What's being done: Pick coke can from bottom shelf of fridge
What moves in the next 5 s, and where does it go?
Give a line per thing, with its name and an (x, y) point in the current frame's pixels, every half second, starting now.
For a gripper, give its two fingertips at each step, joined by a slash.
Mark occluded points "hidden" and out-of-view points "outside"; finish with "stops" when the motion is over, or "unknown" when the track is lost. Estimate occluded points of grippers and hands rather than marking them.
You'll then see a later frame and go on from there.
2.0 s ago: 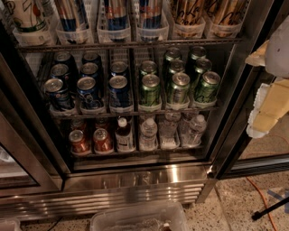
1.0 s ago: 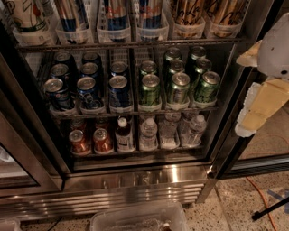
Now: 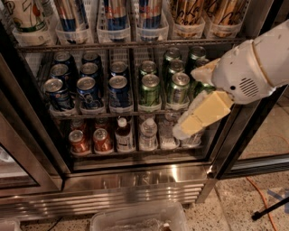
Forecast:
robot gripper: (176, 135)/(191, 73) (145, 147)/(170, 87) (118, 151)/(152, 93) (100, 151)/(139, 95) (100, 152)/(140, 96) (104, 150)/(146, 98) (107, 145)/(150, 97) (109, 146)/(153, 102) (111, 147)/(156, 106) (108, 156)/(153, 116) (104, 165)/(149, 125)

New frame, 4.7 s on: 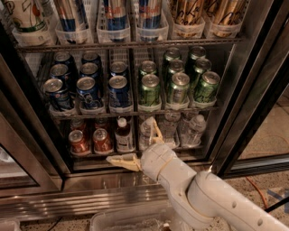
robot gripper: (107, 159)/(153, 119) (103, 167)/(148, 129) (99, 176)/(143, 139) (97, 182)/(139, 146) (91, 181)/(133, 145) (82, 180)/(122, 143) (69, 180)/(112, 146) (59, 179)/(106, 149) (61, 179)/(106, 149) (66, 176)/(112, 149) (68, 175)/(113, 150)

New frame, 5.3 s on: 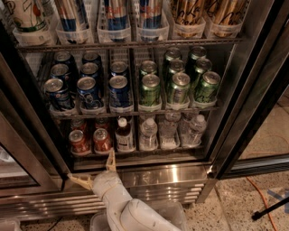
robot gripper: (68, 175)/(112, 150) (75, 168)/(104, 151) (76, 165)/(101, 151) (76, 165)/(100, 150) (73, 165)/(100, 148) (69, 165)/(97, 146) (67, 162)/(95, 143) (66, 159)/(92, 140) (67, 154)/(88, 139) (67, 152)/(87, 138) (66, 153)/(90, 138)

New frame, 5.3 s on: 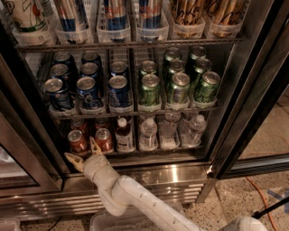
robot gripper: (65, 153)/(91, 137) (67, 151)/(89, 137) (68, 149)/(89, 137) (69, 148)/(91, 136) (68, 148)/(90, 136) (67, 146)/(89, 134) (68, 144)/(89, 134) (70, 143)/(89, 134) (68, 144)/(88, 134) (66, 145)/(86, 133) (67, 147)/(86, 133)

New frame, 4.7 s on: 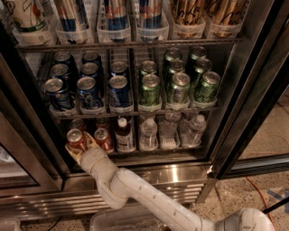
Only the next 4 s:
red coke can: (77, 141) (79, 143) (82, 145) (87, 151) (92, 154) (98, 156) (102, 160) (104, 168) (106, 176)
red coke can: (80, 129) (80, 132) (80, 134) (80, 138) (79, 141) stops
robot gripper: (66, 145)/(85, 132) (68, 148)/(87, 134) (70, 151)/(89, 135) (76, 158)/(93, 140) (82, 163)/(98, 143) (88, 167)/(104, 145) (92, 171)/(106, 148) (94, 179)/(109, 156) (95, 189)/(112, 164)

